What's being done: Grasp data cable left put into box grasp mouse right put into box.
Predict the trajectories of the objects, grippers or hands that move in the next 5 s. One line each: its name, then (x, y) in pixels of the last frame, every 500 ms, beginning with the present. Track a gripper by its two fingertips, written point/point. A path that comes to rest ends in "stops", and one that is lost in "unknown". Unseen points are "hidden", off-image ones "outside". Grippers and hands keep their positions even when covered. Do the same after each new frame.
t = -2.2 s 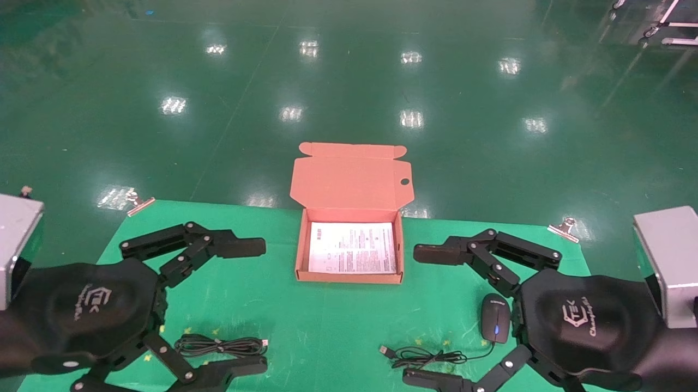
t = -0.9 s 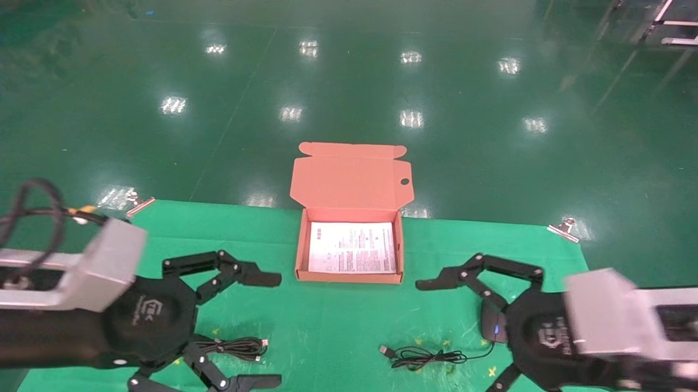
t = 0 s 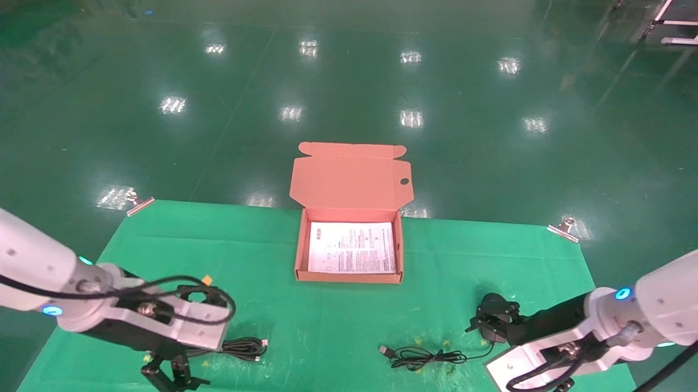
black bundled data cable: (221, 346) (221, 346) (221, 346) (221, 346) (221, 346) (222, 347) (222, 347) (225, 346) (229, 282) (234, 212) (240, 144)
black wired mouse: (494, 319) (494, 319) (494, 319) (494, 319) (494, 319) (494, 319) (494, 319) (494, 319) (461, 267) (425, 211) (381, 161)
robot's left gripper: (202, 383)/(223, 330) (205, 380)/(217, 332) (215, 385)/(219, 340) (217, 376)/(219, 334) (216, 374)/(217, 332) (217, 371)/(218, 336) (219, 364)/(220, 344) (220, 358)/(220, 350) (214, 319)/(214, 313) (214, 234)/(214, 228) (232, 158)/(232, 152)
robot's right gripper: (505, 388)/(473, 339) (489, 380)/(464, 334) (468, 385)/(451, 338) (455, 379)/(440, 335) (452, 377)/(437, 334) (451, 375)/(438, 337) (447, 368)/(438, 343) (443, 360)/(440, 351) (445, 305)/(445, 303) (421, 171)/(421, 168) (360, 100)/(361, 97)

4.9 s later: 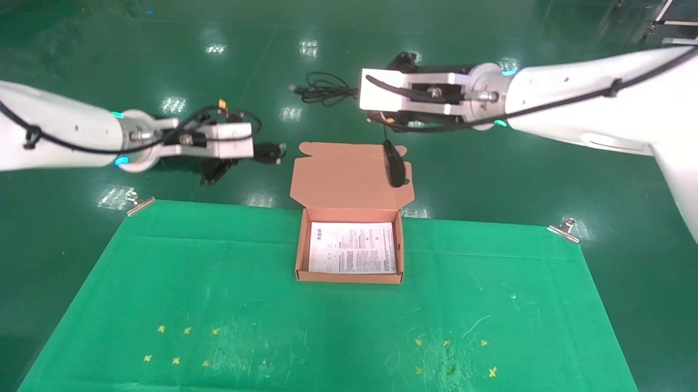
black bundled data cable: (239, 152) (243, 121) (226, 134) (202, 155) (194, 159) (194, 159) (194, 159) (205, 163) (254, 184) (291, 203) (328, 221)
black wired mouse: (394, 162) (366, 151) (356, 161) (338, 193) (334, 233) (331, 256) (337, 260) stops
robot's left gripper: (231, 167)/(231, 161) (236, 128)/(235, 122) (220, 150)/(220, 145) (189, 167)/(189, 162) (185, 170)/(184, 164) (185, 170)/(184, 164) (185, 170)/(184, 164) (204, 178)/(203, 172) (267, 198)/(267, 193) (318, 225)/(318, 220) (338, 235)/(338, 230)
robot's right gripper: (366, 105)/(367, 102) (342, 83)/(342, 80) (335, 111)/(335, 108) (324, 146)/(324, 143) (315, 187)/(315, 184) (318, 211)/(318, 208) (350, 239)/(350, 237) (357, 250)/(358, 246) (387, 233)/(390, 218) (444, 221)/(454, 189) (469, 218)/(483, 177)

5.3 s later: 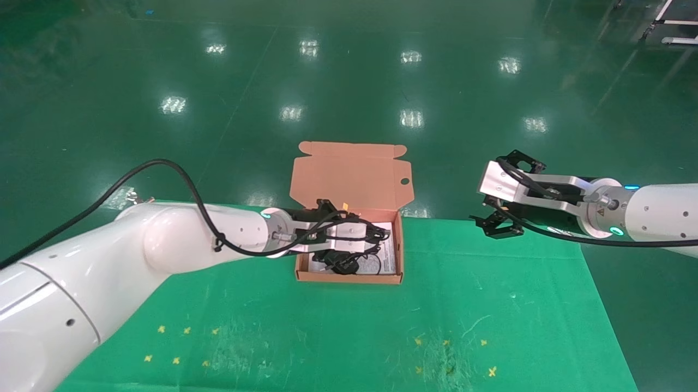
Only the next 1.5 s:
robot's left gripper: (341, 235)/(342, 230) (338, 233)/(340, 222) (327, 184)/(329, 159) (328, 211)/(323, 173)
robot's right gripper: (473, 216)/(486, 175) (473, 212)/(487, 170) (498, 181)/(513, 135) (482, 212)/(497, 167)

